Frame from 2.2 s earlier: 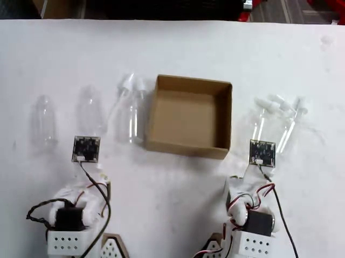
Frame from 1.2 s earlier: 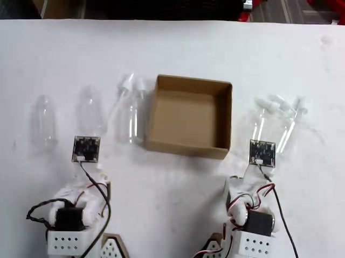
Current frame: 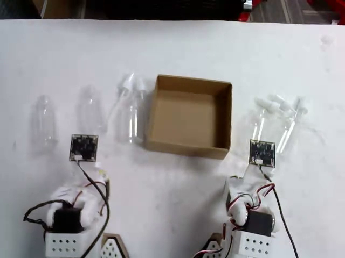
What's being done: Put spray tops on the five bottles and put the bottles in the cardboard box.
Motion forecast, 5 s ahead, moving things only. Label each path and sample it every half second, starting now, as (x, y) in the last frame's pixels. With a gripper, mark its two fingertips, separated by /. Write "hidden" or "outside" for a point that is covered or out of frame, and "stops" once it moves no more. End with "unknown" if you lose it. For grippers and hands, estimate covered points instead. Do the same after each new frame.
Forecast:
clear plastic bottle: (46, 123) (46, 123) (46, 123) (46, 123) (46, 123) (46, 123) (46, 123) (46, 123) (46, 122) (46, 117) (46, 104)
left gripper: (92, 172)/(96, 172) (84, 157)/(88, 157) (53, 142)/(57, 142) (32, 127)/(37, 126) (28, 110)/(33, 109) (29, 96)/(39, 93) (35, 88)/(51, 84) (38, 97)/(56, 92) (38, 101)/(54, 97) (39, 96)/(52, 93) (36, 76)/(49, 73)

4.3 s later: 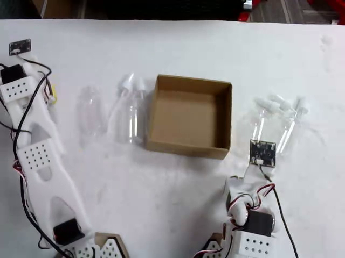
clear plastic bottle: (46, 121) (46, 109) (45, 97) (84, 115) (118, 99) (148, 88) (168, 96) (166, 113) (162, 127) (159, 132) (158, 134)
left gripper: (40, 103)/(53, 101) (37, 84)/(50, 81) (34, 65)/(47, 61) (85, 77)/(101, 77) (110, 66)/(127, 68) (136, 60)/(152, 64) (164, 73)/(177, 76) (167, 95)/(179, 100) (158, 110)/(169, 115) (154, 118)/(166, 122) (152, 121)/(164, 127)

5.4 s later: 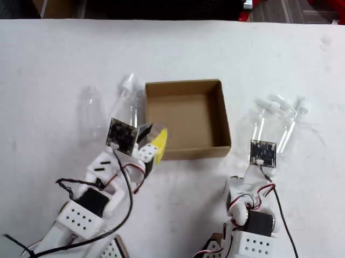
clear plastic bottle: (92, 111) (92, 111) (92, 111) (92, 111) (92, 111) (92, 111) (88, 111) (85, 105) (91, 100) (98, 95) (105, 90)
left gripper: (153, 124)/(167, 128) (151, 112)/(173, 120) (108, 103)/(134, 105) (82, 87)/(107, 87) (83, 88)/(105, 86) (84, 90)/(103, 85) (86, 92)/(100, 89) (82, 84)/(95, 82) (88, 71)/(101, 69) (93, 59)/(107, 57) (98, 46)/(113, 45)

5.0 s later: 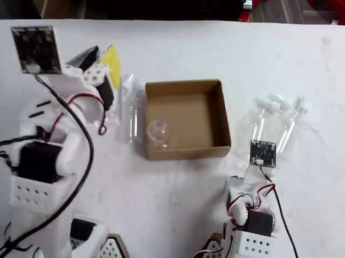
clear plastic bottle: (105, 90) (141, 86) (154, 82) (160, 84) (161, 87) (160, 90) (159, 95) (157, 99) stops
left gripper: (98, 46)/(113, 45) (136, 49)/(150, 50) (148, 50)/(160, 50) (156, 56)/(167, 56) (159, 58)/(170, 59) (158, 60)/(171, 61) (156, 64)/(172, 65) (155, 68)/(173, 69) (153, 72)/(171, 74) (151, 76)/(170, 79) (150, 79)/(168, 83)

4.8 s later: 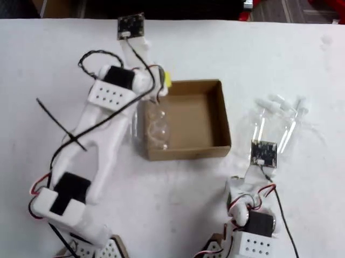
clear plastic bottle: (156, 101) (159, 98) (161, 95) (163, 93) (163, 93) (164, 93) hidden hidden hidden hidden (164, 93)
left gripper: (150, 78)/(169, 82) (150, 81)/(166, 84) (151, 83)/(164, 86) (155, 86)/(165, 89) (163, 90)/(171, 93) (171, 95)/(177, 97) (174, 100)/(179, 102) (179, 101)/(183, 103) (154, 94)/(158, 95) (109, 83)/(114, 83) (64, 72)/(69, 72)

